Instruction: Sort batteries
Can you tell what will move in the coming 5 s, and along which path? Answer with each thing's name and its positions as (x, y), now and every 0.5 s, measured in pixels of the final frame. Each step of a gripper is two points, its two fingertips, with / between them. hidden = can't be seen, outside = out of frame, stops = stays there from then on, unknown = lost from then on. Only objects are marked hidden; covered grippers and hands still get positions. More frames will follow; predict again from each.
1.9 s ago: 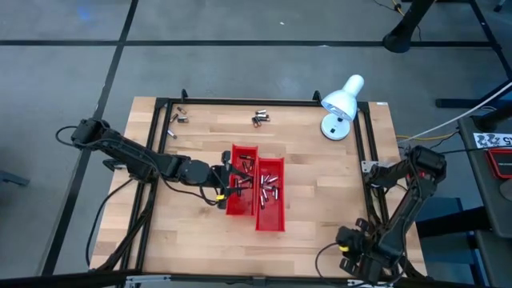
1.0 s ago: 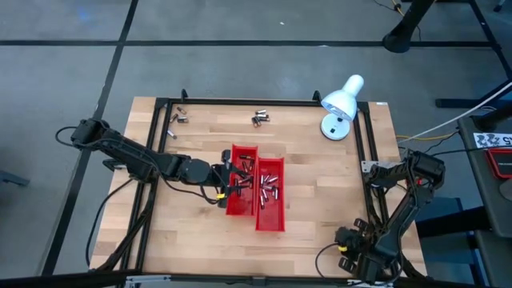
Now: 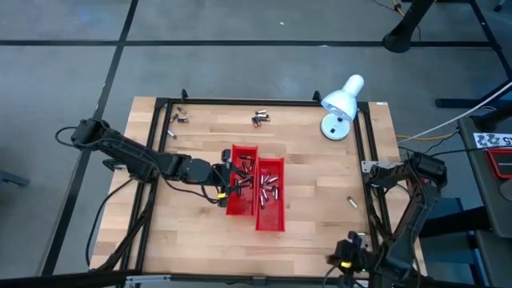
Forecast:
silver battery: (352, 202) (361, 193) stops
robot's left gripper: (250, 175)/(250, 185) (250, 175)/(250, 185) (249, 176)/(249, 186) (247, 169)/(246, 179) (246, 168)/(246, 177) (247, 168)/(247, 177) (248, 168)/(248, 177) (249, 168)/(250, 178) (250, 167)/(250, 177) (249, 166)/(249, 175) (216, 154)/(219, 162)
robot's right gripper: (327, 259)/(327, 257) (281, 232)/(282, 230) (253, 199)/(253, 197) (243, 188)/(243, 183) (252, 188)/(253, 177) (310, 234)/(312, 224) (333, 261)/(335, 251) (335, 257)/(335, 252) (324, 236)/(324, 235) (268, 198)/(268, 197) (268, 190)/(268, 190)

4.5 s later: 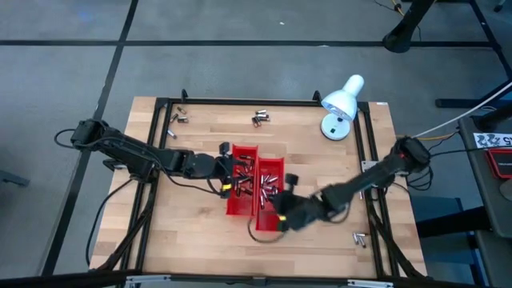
robot's left gripper: (249, 166)/(249, 175) (216, 154)/(219, 162) (205, 147)/(209, 154) (208, 144)/(211, 152) (212, 146)/(215, 153) stops
robot's right gripper: (268, 198)/(268, 197) (268, 190)/(268, 190) (275, 188)/(276, 184) (326, 212)/(328, 209) (352, 233)/(355, 231) (346, 240)/(354, 234) (351, 237)/(353, 236) (338, 223)/(339, 222) (341, 238)/(345, 232) (340, 248)/(345, 238) (340, 240)/(340, 239)

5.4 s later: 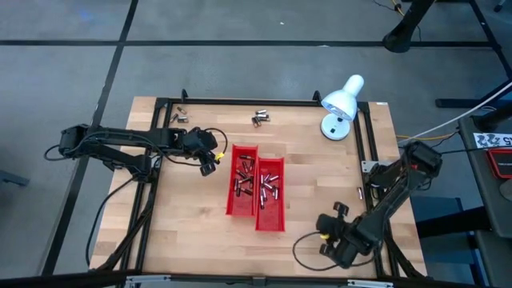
silver battery: hidden hidden (361, 234) (361, 234) hidden hidden hidden hidden hidden (260, 136) (254, 130)
robot's right gripper: (318, 226)/(319, 226) (278, 201)/(278, 200) (269, 188)/(269, 184) (303, 192)/(305, 186) (347, 227)/(349, 220) (362, 243)/(363, 233) (363, 240)/(364, 231) (347, 228)/(347, 227) (306, 216)/(306, 216) (333, 229)/(334, 225) (355, 251)/(355, 239)

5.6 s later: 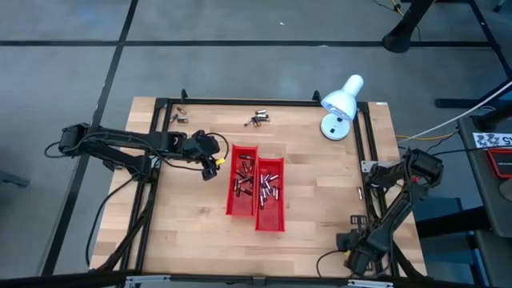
silver battery: (361, 193) (361, 193) (361, 193) hidden hidden hidden hidden hidden (361, 195) (361, 201) (361, 204)
silver battery: (248, 122) (248, 122) (248, 122) (248, 122) (245, 122) (239, 122) stops
silver battery: hidden hidden hidden (262, 138) (256, 130) (246, 117) stops
robot's right gripper: (356, 245)/(356, 240) (343, 238)/(343, 237) (307, 215)/(307, 214) (305, 186)/(305, 185) (354, 199)/(355, 196) (357, 204)/(357, 188) (357, 199)/(354, 183) (359, 202)/(357, 186) (364, 205)/(365, 189) (364, 203)/(365, 194) (356, 205)/(357, 200)

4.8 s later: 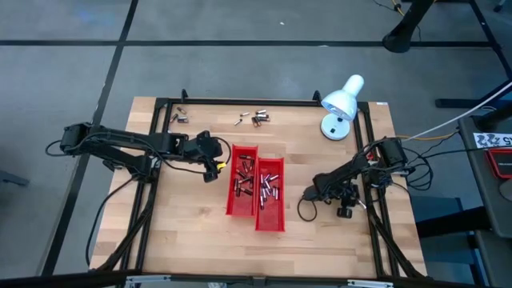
silver battery: (362, 204) (361, 204) (359, 206) (357, 210) hidden hidden (267, 188) (268, 193) stops
robot's left gripper: (223, 154)/(225, 162) (222, 154)/(223, 162) (222, 154)/(223, 163) (221, 155)/(222, 163) (221, 155)/(222, 163) (221, 155)/(223, 163) (221, 155)/(223, 163) (224, 144)/(227, 151) (223, 120)/(226, 127) (211, 121)/(215, 126) (219, 120)/(223, 125)
robot's right gripper: (358, 203)/(359, 199) (358, 208)/(360, 200) (358, 212)/(360, 207) (351, 209)/(352, 207) (327, 195)/(328, 193) (276, 186)/(276, 184) (269, 187)/(269, 182) (271, 176)/(270, 167) (260, 145)/(260, 138) (250, 123)/(253, 115) (251, 115)/(255, 109)

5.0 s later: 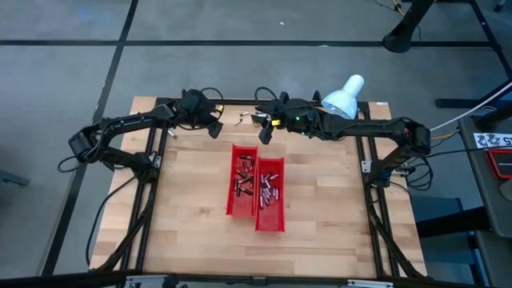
silver battery: (238, 122) (238, 122) (238, 122) hidden hidden hidden hidden hidden hidden (266, 177) (266, 177)
robot's left gripper: (219, 120)/(223, 125) (221, 123)/(225, 128) (230, 122)/(234, 127) (236, 121)/(240, 127) (237, 126)/(237, 126) (238, 118)/(238, 119) (255, 142)/(255, 143) (264, 155)/(264, 156) (268, 172)/(268, 173) (265, 168)/(267, 172) (204, 128)/(207, 132)
robot's right gripper: (251, 115)/(255, 109) (255, 117)/(257, 110) (257, 113)/(260, 108) (259, 119)/(262, 114) (259, 123)/(262, 118) (260, 124)/(263, 119) (264, 112)/(269, 108) (267, 110)/(272, 105) (267, 115)/(270, 109) (267, 115)/(270, 109) (271, 120)/(274, 114)

